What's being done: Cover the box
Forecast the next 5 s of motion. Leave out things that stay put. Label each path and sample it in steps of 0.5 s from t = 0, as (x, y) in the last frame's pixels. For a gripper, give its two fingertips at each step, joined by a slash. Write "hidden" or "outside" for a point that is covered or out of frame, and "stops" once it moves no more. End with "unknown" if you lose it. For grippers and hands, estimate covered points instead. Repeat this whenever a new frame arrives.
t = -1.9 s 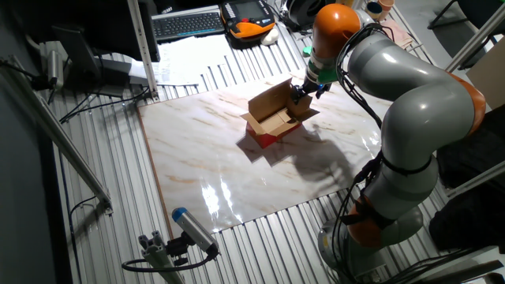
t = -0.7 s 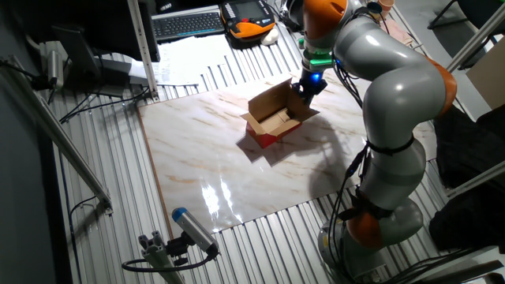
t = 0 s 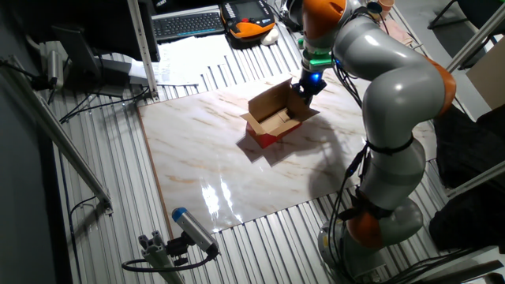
gripper: (304, 102)/(304, 102) (304, 102)/(304, 102) (304, 102)/(304, 102) (303, 102)/(303, 102) (307, 91)/(307, 91) (309, 86)/(309, 86) (300, 92)/(300, 92) (294, 99)/(294, 99) (293, 100)/(293, 100) (291, 101)/(291, 101) (287, 108)/(287, 108)

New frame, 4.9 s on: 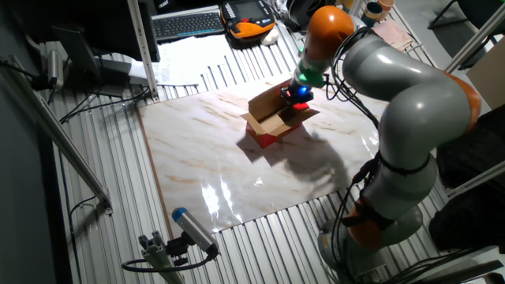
gripper: (289, 106)/(289, 106) (280, 112)/(280, 112) (278, 113)/(278, 113) (269, 122)/(269, 122) (256, 125)/(256, 125) (247, 125)/(247, 125) (246, 127)/(246, 127) (247, 122)/(247, 122) (251, 114)/(251, 114) (259, 107)/(259, 107) (260, 110)/(260, 110)

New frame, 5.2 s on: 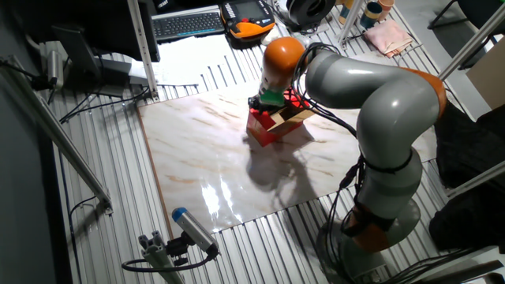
gripper: (259, 111)/(259, 111) (261, 110)/(261, 110) (276, 112)/(276, 112) (288, 117)/(288, 117) (294, 122)/(294, 122) stops

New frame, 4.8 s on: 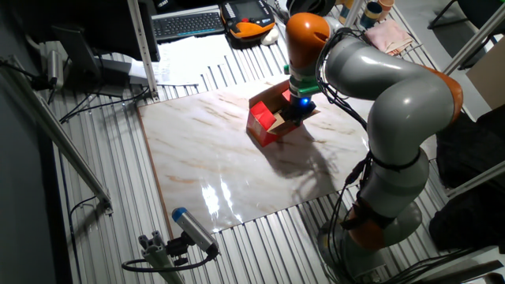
gripper: (295, 123)/(295, 123) (296, 126)/(296, 126) (295, 123)/(295, 123) (295, 126)/(295, 126) (288, 122)/(288, 122) (283, 115)/(283, 115) (277, 113)/(277, 113) (272, 112)/(272, 112) (273, 108)/(273, 108) stops

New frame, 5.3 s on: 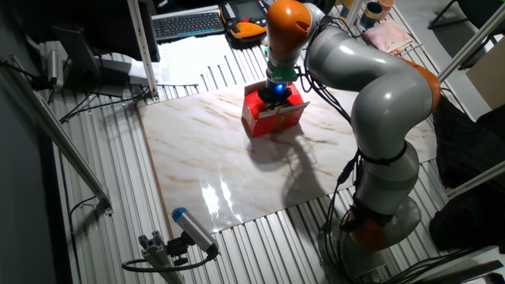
gripper: (270, 107)/(270, 107) (269, 107)/(269, 107) (266, 107)/(266, 107) (263, 109)/(263, 109) (261, 112)/(261, 112) (263, 110)/(263, 110) (270, 105)/(270, 105) (272, 104)/(272, 104) (273, 105)/(273, 105) (268, 109)/(268, 109) (264, 112)/(264, 112)

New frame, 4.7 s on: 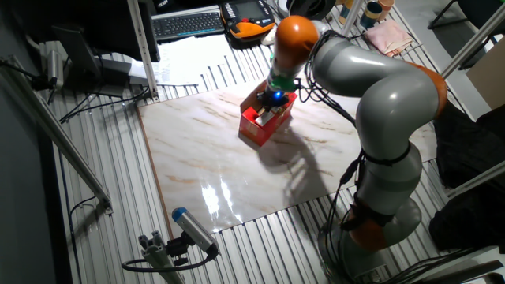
gripper: (266, 109)/(266, 109) (264, 112)/(264, 112) (264, 113)/(264, 113) (264, 111)/(264, 111) (266, 107)/(266, 107) (267, 107)/(267, 107) (278, 107)/(278, 107) (276, 109)/(276, 109) stops

